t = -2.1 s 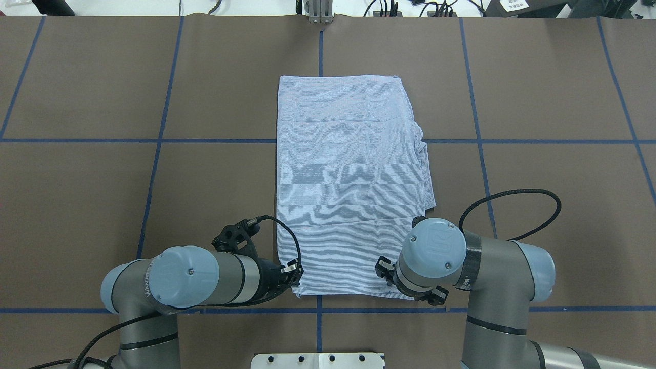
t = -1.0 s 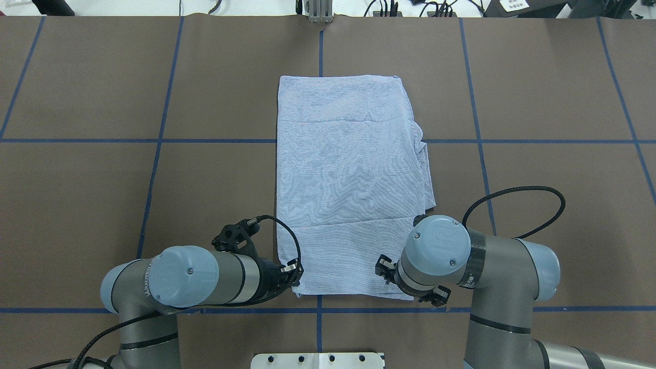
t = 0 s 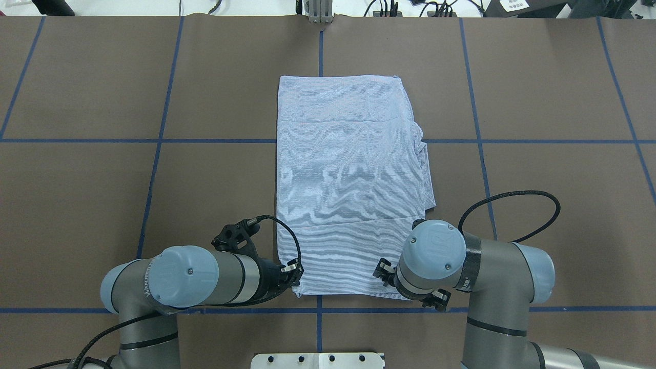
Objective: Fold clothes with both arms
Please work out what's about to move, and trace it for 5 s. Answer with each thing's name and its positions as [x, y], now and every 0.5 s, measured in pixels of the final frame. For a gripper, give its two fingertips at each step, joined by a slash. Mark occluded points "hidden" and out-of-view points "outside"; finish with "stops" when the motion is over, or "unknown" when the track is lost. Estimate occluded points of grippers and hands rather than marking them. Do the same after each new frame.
light blue striped shirt: [352, 187] [352, 187] [352, 187] [352, 187] [352, 187] [352, 187] [352, 187] [352, 187] [353, 189] [352, 192] [346, 208]
robot's left gripper: [297, 281]/[297, 281] [297, 281]/[298, 281] [297, 280]/[298, 280] [297, 280]/[297, 280] [297, 281]/[297, 281] [297, 280]/[297, 280] [297, 280]/[297, 280] [297, 280]/[297, 280] [298, 280]/[298, 280] [303, 283]/[303, 283] [297, 297]/[298, 297]
robot's right gripper: [389, 282]/[424, 301] [391, 284]/[420, 300] [393, 286]/[416, 298] [396, 286]/[411, 294] [399, 287]/[408, 292] [397, 286]/[413, 295] [396, 286]/[415, 296] [400, 289]/[411, 295] [402, 289]/[404, 290] [396, 285]/[398, 286] [392, 295]/[394, 296]

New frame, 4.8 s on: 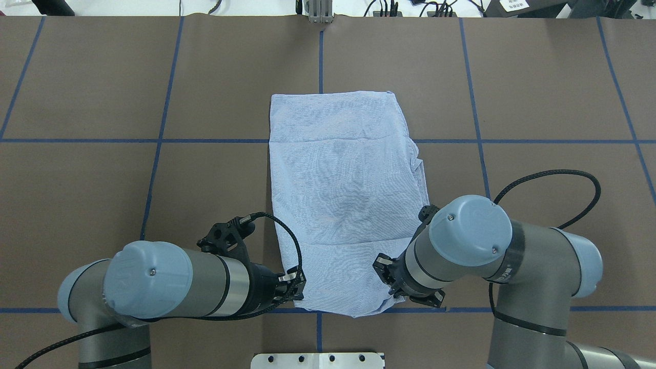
light blue striped shirt: [347, 201] [344, 219] [342, 220] [340, 218] [339, 213] [338, 208] [337, 202] [337, 196] [336, 190] [335, 183] [335, 177]
robot's left gripper: [300, 293]/[301, 293] [289, 305]/[290, 304] [277, 320]/[278, 319] [274, 281]/[274, 281] [281, 219]/[281, 218] [277, 188]/[277, 188] [289, 177]/[289, 176] [283, 166]/[284, 166] [285, 157]/[285, 156] [284, 149]/[285, 148] [285, 143]/[286, 143]
robot's right gripper: [394, 290]/[395, 291] [389, 309]/[391, 310] [391, 315]/[393, 316] [390, 271]/[392, 272] [378, 230]/[379, 231] [373, 200]/[374, 201] [366, 172]/[367, 173] [370, 166]/[371, 167] [369, 160]/[370, 161] [371, 155]/[372, 156] [367, 139]/[376, 148]

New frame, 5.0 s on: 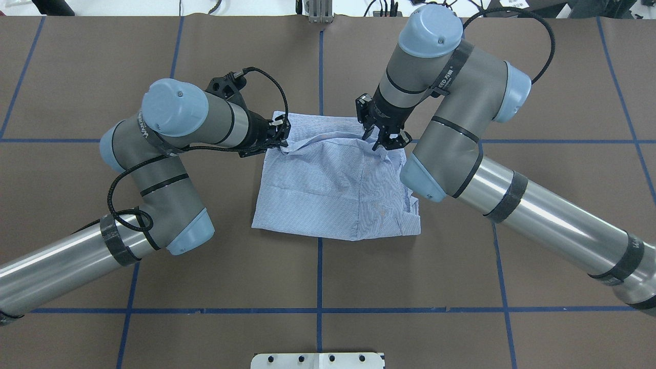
robot's left gripper: [284, 144]/[285, 143] [270, 144]/[294, 129] [251, 141]/[281, 121] [212, 137]/[245, 122] [198, 137]/[232, 122] [197, 137]/[231, 123] [197, 137]/[230, 123] [185, 125]/[219, 113] [112, 96]/[149, 93] outside/[24, 71] outside
robot's right gripper: [368, 141]/[374, 147] [356, 122]/[382, 148] [338, 139]/[368, 164] [315, 162]/[351, 177] [305, 162]/[341, 165] [309, 151]/[344, 151] [316, 134]/[350, 132] [332, 101]/[368, 101] [407, 76]/[448, 74] [540, 83]/[583, 75] outside

